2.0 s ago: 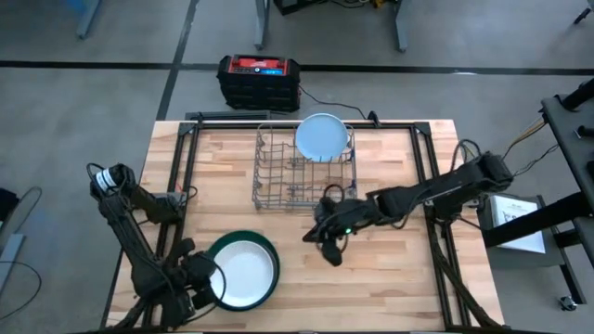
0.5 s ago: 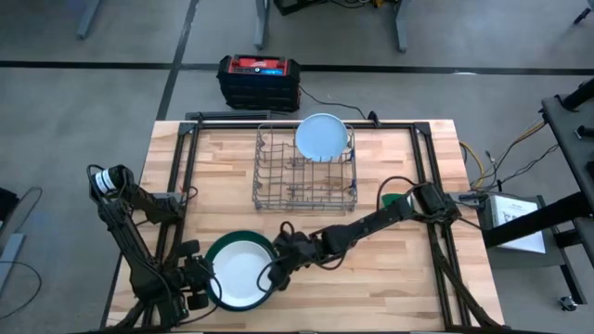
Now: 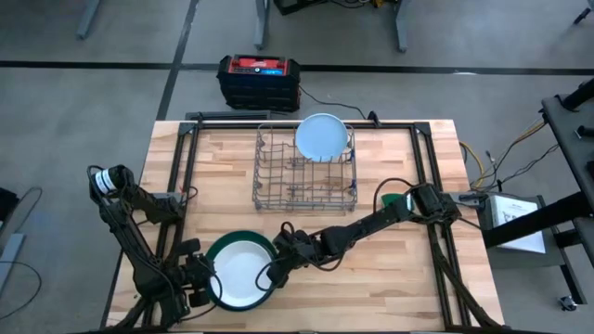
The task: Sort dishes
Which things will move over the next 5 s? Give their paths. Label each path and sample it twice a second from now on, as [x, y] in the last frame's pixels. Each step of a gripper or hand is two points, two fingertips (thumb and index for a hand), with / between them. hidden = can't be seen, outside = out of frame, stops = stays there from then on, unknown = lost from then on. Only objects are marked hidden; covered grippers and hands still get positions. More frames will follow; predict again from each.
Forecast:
white plate: [241, 274] [241, 274] [241, 275] [242, 274] [245, 275] [244, 275] [249, 272] [279, 221] [301, 187] [319, 160] [331, 145]
robot's left gripper: [214, 264]/[215, 272] [217, 265]/[219, 272] [219, 267]/[220, 274] [224, 270]/[225, 277] [229, 266]/[230, 274] [224, 267]/[226, 275] [222, 272]/[223, 281] [219, 266]/[220, 275] [215, 245]/[217, 253] [216, 236]/[218, 244] [221, 230]/[224, 237]
robot's right gripper: [269, 264]/[273, 258] [266, 263]/[270, 258] [265, 262]/[268, 258] [264, 263]/[268, 257] [264, 253]/[264, 253] [261, 249]/[261, 249] [266, 246]/[266, 246] [300, 203]/[300, 203] [342, 138]/[342, 138] [352, 126]/[352, 126] [350, 130]/[350, 130]

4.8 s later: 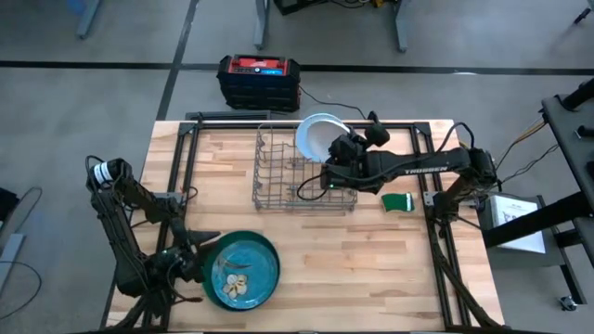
white plate: [330, 144] [331, 146] [331, 148] [340, 145] [354, 154] [352, 164] [376, 148] [376, 152] [364, 159] [355, 158] [345, 158]
robot's left gripper: [221, 234]/[223, 240] [221, 228]/[223, 235] [220, 227]/[223, 234] [221, 227]/[224, 234] [224, 192]/[229, 199] [250, 153]/[255, 160] [313, 143]/[312, 152] [328, 148]/[325, 156] [332, 151]/[330, 158] [337, 145]/[336, 151] [334, 142]/[333, 144]
robot's right gripper: [350, 131]/[350, 131] [350, 133]/[350, 133] [346, 139]/[346, 139] [361, 133]/[361, 133] [384, 140]/[384, 140] [385, 150]/[385, 150] [417, 127]/[417, 127] [408, 141]/[408, 141] [388, 153]/[388, 153] [385, 147]/[385, 147] [369, 163]/[377, 159]

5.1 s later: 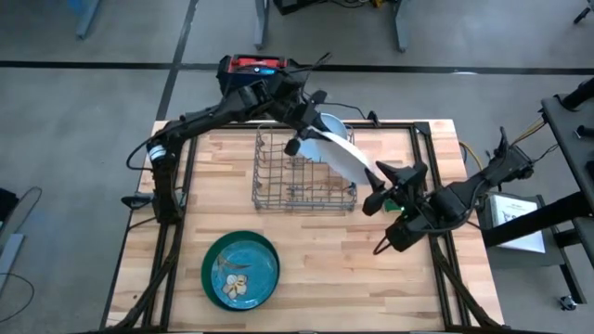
white plate: [343, 158] [309, 153] [308, 155] [306, 156] [306, 158] [307, 158] [307, 158] [304, 152] [303, 144] [310, 138] [321, 142]
robot's left gripper: [332, 141]/[331, 143] [311, 127]/[310, 127] [305, 119]/[303, 120] [298, 134]/[297, 135] [309, 131]/[308, 133] [309, 135]/[308, 136] [308, 136]/[307, 138] [309, 126]/[300, 137] [301, 102]/[290, 121] [302, 92]/[293, 111] [302, 66]/[296, 87]
robot's right gripper: [368, 166]/[378, 161] [362, 169]/[377, 158] [325, 204]/[339, 193] [314, 208]/[329, 198] [308, 212]/[327, 199] [304, 190]/[323, 180] [308, 179]/[318, 175] [317, 173]/[321, 172] [328, 157]/[329, 157] [336, 152]/[337, 152] [350, 156]/[351, 156]

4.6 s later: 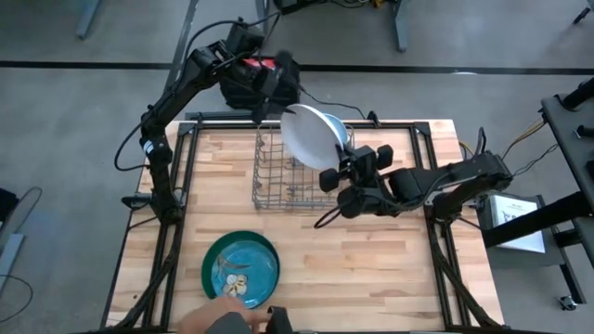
white plate: [312, 137] [324, 143] [336, 148] [350, 149] [367, 134] [360, 132] [358, 137] [349, 142] [344, 144] [340, 145] [339, 159]
human hand: [254, 328]/[270, 316] [248, 319]/[263, 306] [241, 309]/[256, 296] [236, 302]/[251, 288] outside outside outside outside outside outside outside
robot's left gripper: [302, 87]/[294, 107] [301, 59]/[297, 80] [296, 48]/[294, 69] [291, 79]/[285, 98] [292, 118]/[279, 132] [303, 118]/[294, 131] [299, 111]/[292, 124] [288, 100]/[282, 114] [283, 93]/[278, 108] stops
robot's right gripper: [337, 152]/[338, 151] [354, 156]/[354, 156] [366, 153]/[366, 153] [372, 133]/[372, 133] [401, 118]/[401, 118] [378, 126]/[378, 126] [393, 130]/[393, 130] [366, 129]/[366, 129] [350, 127]/[350, 127] [338, 139]/[338, 139] [340, 156]/[340, 156]

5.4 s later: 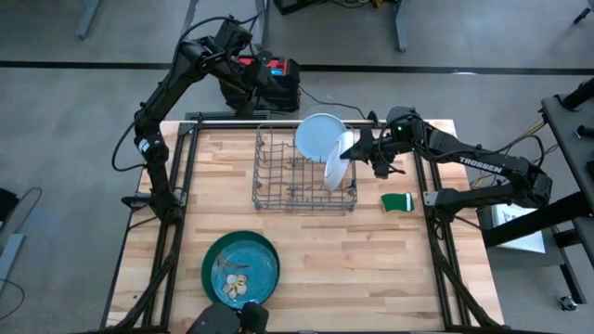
white plate: [340, 161] [343, 120] [342, 108] [341, 104] [340, 102] [338, 103] [336, 103] [346, 112] [358, 123] [383, 163] [390, 182]
green sponge: [397, 202] [397, 202] [397, 202] [397, 202] [397, 202] [397, 202] [397, 202] [397, 202] [397, 202] [404, 214] [408, 222]
robot's left gripper: [282, 93]/[278, 108] [287, 99]/[281, 113] [311, 97]/[307, 110] [316, 97]/[312, 110] [317, 96]/[314, 107] [316, 97]/[315, 100] [315, 89]/[315, 93] [314, 91]/[313, 95] [315, 91]/[315, 91] [305, 104]/[305, 104] [305, 106]/[305, 106]
robot's right gripper: [340, 157]/[340, 157] [345, 121]/[345, 121] [392, 83]/[392, 83] [372, 89]/[372, 89] [366, 91]/[366, 91] [366, 91]/[366, 91] [360, 104]/[366, 98] [365, 120]/[374, 106] [353, 144]/[359, 132] [371, 146]/[382, 140] [376, 177]/[385, 172]

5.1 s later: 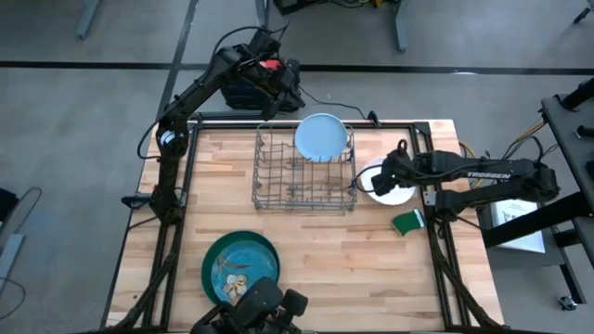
white plate: [388, 181] [386, 182] [386, 182] [391, 181] [391, 167] [378, 162] [361, 160] [347, 159] [344, 161] [341, 162] [339, 164]
robot's left gripper: [304, 107]/[304, 107] [302, 110]/[302, 110] [302, 110]/[302, 110] [302, 110]/[302, 110] [302, 110]/[302, 110] [298, 92]/[298, 92] stops
robot's right gripper: [381, 179]/[391, 175] [372, 203]/[379, 196] [374, 211]/[380, 202] [375, 203]/[376, 202] [381, 192]/[381, 192] [360, 160]/[360, 160] [348, 170]/[348, 170] [345, 175]/[345, 175] [344, 173]/[344, 173] [339, 178]/[339, 178] [337, 180]/[338, 180]

